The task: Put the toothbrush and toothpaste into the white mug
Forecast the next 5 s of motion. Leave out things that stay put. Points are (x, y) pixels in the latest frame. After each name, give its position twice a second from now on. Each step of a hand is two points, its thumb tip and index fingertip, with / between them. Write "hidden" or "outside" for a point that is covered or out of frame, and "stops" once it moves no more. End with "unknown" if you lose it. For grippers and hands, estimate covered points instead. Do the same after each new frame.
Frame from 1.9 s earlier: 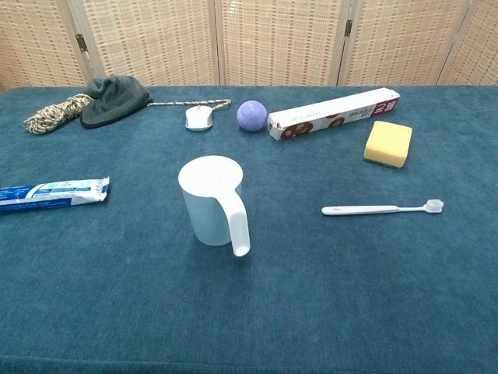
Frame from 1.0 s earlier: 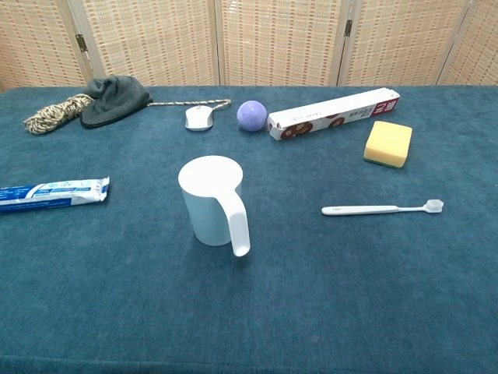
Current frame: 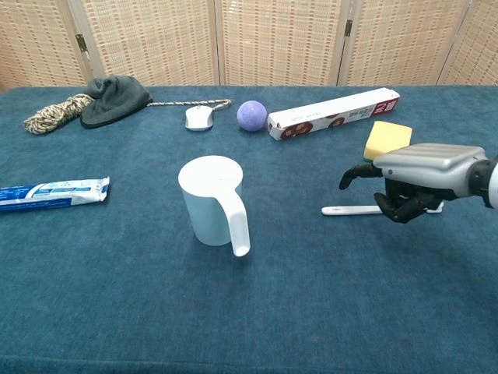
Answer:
white toothbrush: (383, 209) (382, 209) (389, 214) (397, 218) (396, 219) (383, 223) (381, 224) (381, 224) (381, 224) (383, 225) (387, 222)
right robot hand: (376, 195)/(342, 188) (364, 206)/(334, 207) (405, 226)/(379, 235) (437, 206)/(417, 222) (407, 194)/(392, 209) (372, 206)/(357, 221) (381, 233)/(363, 193) (381, 229)/(369, 205) (376, 236)/(376, 219) (370, 231)/(375, 221) (365, 219)/(375, 212)

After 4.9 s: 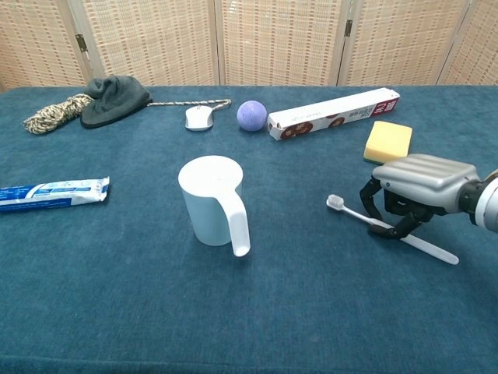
white toothbrush: (391, 230) (369, 192) (287, 142) (210, 98) (180, 109) (166, 127) (179, 138) (181, 162) (184, 173) stops
right robot hand: (370, 228)/(379, 220) (349, 185)/(360, 181) (268, 135)/(281, 132) (193, 92)/(207, 91) (163, 105)/(179, 103) (148, 124)/(164, 122) (163, 136)/(177, 132) (172, 136)/(167, 115) (217, 113)/(199, 82) (313, 62)/(294, 31) (379, 42)/(358, 12)

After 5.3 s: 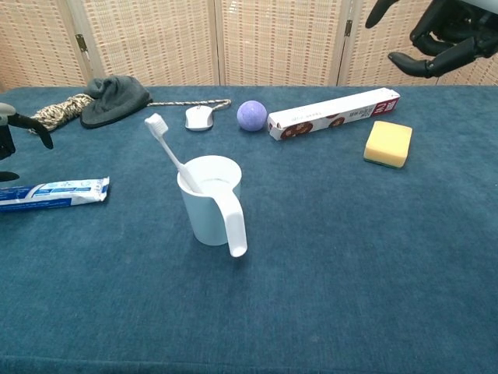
blue and white toothpaste tube: (48, 195) (48, 195) (46, 202) (46, 204) (45, 205) (43, 198) (40, 186) (49, 151) (99, 99) (149, 73) (181, 75)
left robot hand: (18, 176)/(51, 147) (13, 208)/(50, 183) (2, 215)/(43, 187) (20, 213)/(57, 186) (44, 213)/(69, 190) (51, 206)/(67, 183) (50, 191)/(62, 167) (52, 152)/(57, 117) (93, 95)/(83, 60) (142, 62)/(135, 30) (174, 63)/(170, 31)
right robot hand: (390, 55)/(368, 26) (397, 62)/(375, 34) (401, 59)/(380, 30) (410, 56)/(389, 26) (416, 57)/(394, 28) (418, 59)/(396, 31) (420, 60)/(399, 31) (422, 60)/(402, 31) (435, 42)/(414, 12) (452, 26)/(432, 0) (462, 24)/(443, 0)

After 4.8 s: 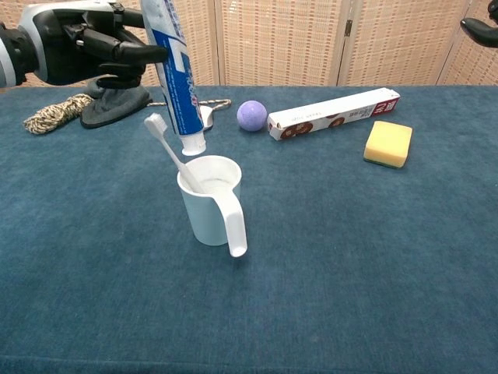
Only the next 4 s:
blue and white toothpaste tube: (175, 69) (190, 85) (195, 110) (193, 135) (204, 155) (206, 159) stops
left robot hand: (167, 54)/(162, 23) (186, 78)/(182, 43) (189, 108)/(184, 65) (184, 131)/(176, 79) (169, 113)/(194, 78) (111, 62)/(135, 35) (19, 82)/(28, 55) outside outside
right robot hand: (461, 22)/(442, 0) (462, 26)/(444, 0) (460, 27)/(441, 0) (462, 22)/(444, 0) (468, 14)/(450, 0) outside outside outside outside

